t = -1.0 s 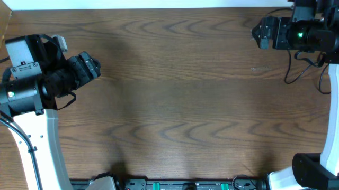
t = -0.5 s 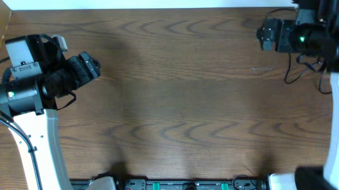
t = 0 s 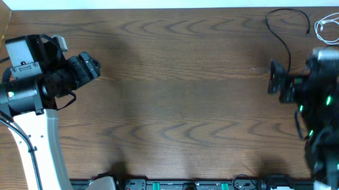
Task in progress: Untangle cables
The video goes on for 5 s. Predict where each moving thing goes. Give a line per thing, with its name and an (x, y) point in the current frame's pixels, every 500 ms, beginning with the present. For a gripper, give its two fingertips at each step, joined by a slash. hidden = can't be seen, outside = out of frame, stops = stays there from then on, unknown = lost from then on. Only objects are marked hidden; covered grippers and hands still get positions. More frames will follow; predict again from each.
robot's left gripper: (77, 77)/(98, 64) (77, 77)/(98, 64) (77, 77)/(98, 64) (77, 77)/(98, 64) (77, 77)/(98, 64) (76, 70)/(99, 60) (93, 81)/(119, 83) (102, 100)/(126, 103) (101, 107)/(124, 108) stops
robot's right gripper: (272, 65)/(310, 64) (261, 101)/(294, 99) (251, 106)/(280, 104) stops

